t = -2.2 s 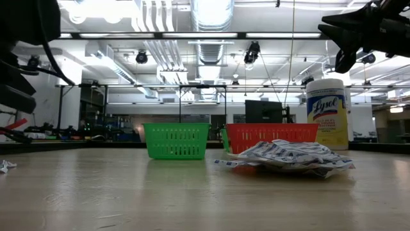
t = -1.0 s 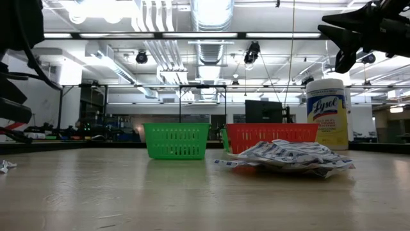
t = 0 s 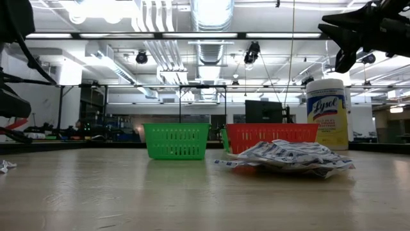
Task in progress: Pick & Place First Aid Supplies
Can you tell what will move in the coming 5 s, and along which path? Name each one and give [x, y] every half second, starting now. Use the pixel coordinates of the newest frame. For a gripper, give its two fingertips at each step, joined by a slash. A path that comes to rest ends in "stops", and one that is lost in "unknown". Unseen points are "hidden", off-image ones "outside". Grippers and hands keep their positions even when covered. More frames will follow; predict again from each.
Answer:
small white first aid packet: hidden hidden hidden hidden [28, 125] [121, 71] [160, 70] [194, 103] [181, 127] [179, 137] [178, 146]
robot's left gripper: outside outside outside outside [52, 116]/[52, 116] [127, 63]/[127, 63] [163, 65]/[163, 65] [197, 97]/[197, 97] [182, 125]/[182, 125] [180, 142]/[180, 142] [181, 142]/[182, 142]

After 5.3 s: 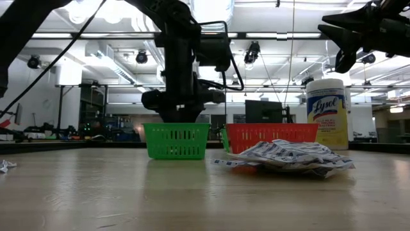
robot's left gripper: [178, 141]/[186, 142] [181, 98]/[192, 93] [121, 67]/[134, 64] [29, 78]/[42, 81] outside outside outside outside outside outside outside

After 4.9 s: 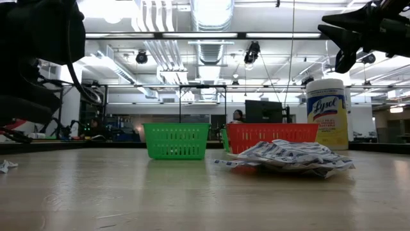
small white first aid packet: hidden hidden [93, 119] [121, 100] [139, 88] [166, 80] [175, 96] [184, 117] [172, 144] [175, 151] [175, 151]
robot's left gripper: outside [1, 146]/[1, 146] [101, 115]/[101, 115] [126, 98]/[126, 98] [145, 88]/[145, 88] [167, 80]/[167, 80] [171, 95]/[171, 95] [183, 113]/[183, 113] [169, 134]/[169, 134] [178, 135]/[179, 135] [163, 116]/[168, 118]

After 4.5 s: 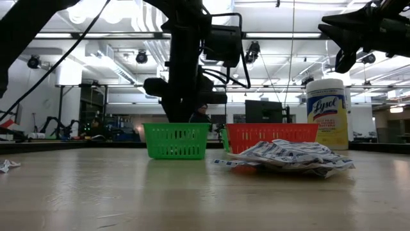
small white first aid packet: [6, 166] [6, 166] [6, 166] [6, 166] [6, 166] [6, 166] [10, 166] [15, 166] [23, 166] [37, 164] [52, 163]
robot's left gripper: [178, 135]/[179, 135] [163, 116]/[168, 118] [132, 80]/[137, 80] [78, 105]/[81, 106] [36, 128]/[36, 131] [17, 142]/[16, 145] [1, 152]/outside [5, 160]/[3, 164] [42, 162]/[43, 165] [52, 164]/[53, 166] [62, 164]/[62, 164]

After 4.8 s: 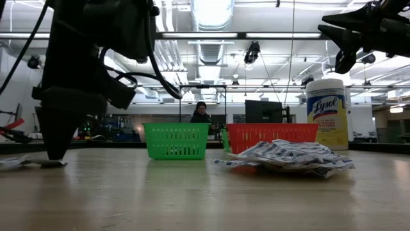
small white first aid packet: [45, 163] [62, 163] [79, 163] [90, 164] [90, 164] [90, 164] [90, 163] [89, 163] [103, 162] [108, 161] [108, 162]
white packet with black print: [6, 163] [24, 163] [41, 163] [52, 163] [52, 163] [52, 163] [53, 162] [54, 161] [69, 162] [74, 162] [74, 162]
robot's left gripper: [58, 164]/[58, 165] [81, 161]/[81, 161] [103, 156]/[103, 156] [115, 144]/[115, 144] [110, 148]/[119, 147] [113, 151]/[126, 151] [103, 161]/[115, 161] [105, 164]/[111, 164] [123, 155]/[127, 155] [130, 152]/[131, 152] [126, 150]/[137, 148]

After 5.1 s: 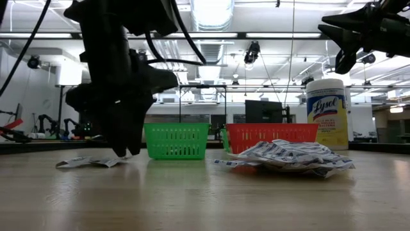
small white first aid packet: [108, 162] [111, 162] [121, 146] [131, 130] [149, 83] [180, 53] [183, 74] [179, 117] [175, 139] [174, 145] [175, 150]
white packet with black print: [74, 162] [79, 162] [91, 159] [103, 156] [110, 154] stops
robot's left gripper: [124, 153]/[136, 151] [125, 160]/[131, 159] [132, 153]/[133, 153] [132, 135]/[132, 135] [155, 79]/[155, 79] [186, 47]/[186, 47] [189, 67]/[189, 67] [183, 111]/[183, 111] [180, 139]/[180, 139] [180, 138]/[183, 138] [180, 123]/[189, 121]

